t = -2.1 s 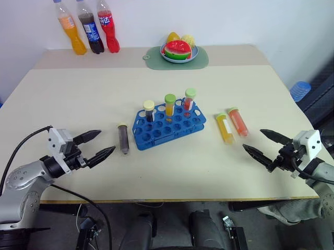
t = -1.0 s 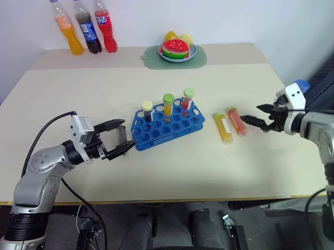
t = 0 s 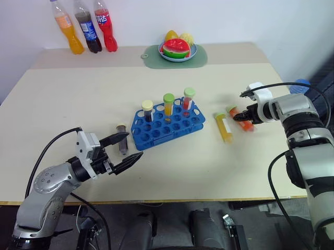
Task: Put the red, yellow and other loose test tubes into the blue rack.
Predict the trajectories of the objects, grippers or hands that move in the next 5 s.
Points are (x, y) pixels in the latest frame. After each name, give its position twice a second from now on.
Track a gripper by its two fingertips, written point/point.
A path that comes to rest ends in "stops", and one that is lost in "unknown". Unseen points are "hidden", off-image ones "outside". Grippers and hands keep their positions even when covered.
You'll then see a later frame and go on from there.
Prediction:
red test tube with green cap: (241, 119) (237, 93) (201, 98) (192, 107) (193, 111) (194, 115) stops
yellow test tube with green cap: (224, 128) (223, 128) (224, 128) hidden hidden hidden hidden (226, 128) (231, 131) (243, 143) (192, 118)
left gripper: (129, 133)/(144, 152) (127, 128)/(141, 146) (122, 128)/(136, 145) (122, 129)/(135, 146) (122, 130)/(135, 147) (122, 130)/(135, 147) (126, 130)/(140, 147) (130, 131)/(144, 148) (129, 133)/(144, 149) (131, 128)/(144, 145) (126, 131)/(140, 147)
right gripper: (237, 115)/(233, 119) (238, 86)/(229, 92) (205, 91)/(194, 96) (197, 98)/(185, 104) (198, 101)/(179, 110) (199, 104)/(174, 116) (210, 110)/(196, 119) (219, 118)/(215, 121) (228, 126)/(224, 131) (243, 136)/(237, 145) (195, 111)/(185, 117)

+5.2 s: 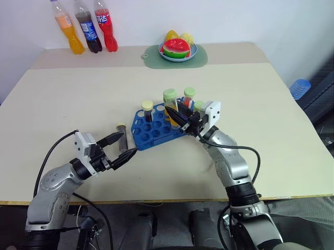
red test tube with green cap: (197, 115) (195, 115) (195, 115) (197, 115) (201, 115) (198, 114) (201, 115) (202, 115) stops
yellow test tube with green cap: (172, 108) (170, 114) (173, 119) (176, 121) (179, 121) (177, 121) (180, 121) (181, 121) (181, 121) stops
dark test tube with cream cap: (123, 139) (121, 139) (121, 140) (123, 139) (122, 138) (112, 136) (141, 116) (160, 112) (164, 116) (165, 119) (163, 123)
left gripper: (124, 132)/(138, 148) (120, 133)/(134, 149) (105, 126)/(123, 133) (114, 124)/(122, 128) (126, 128)/(125, 133) (117, 131)/(115, 136) (140, 109)/(148, 115) (158, 105)/(167, 111) (162, 110)/(170, 116) (163, 114)/(171, 120) (155, 110)/(168, 121)
right gripper: (176, 101)/(164, 106) (174, 107)/(163, 112) (179, 117)/(169, 130) (192, 128)/(187, 149) (198, 130)/(195, 153) (200, 129)/(196, 152) (203, 129)/(197, 150) (213, 128)/(206, 149) (218, 128)/(210, 149) stops

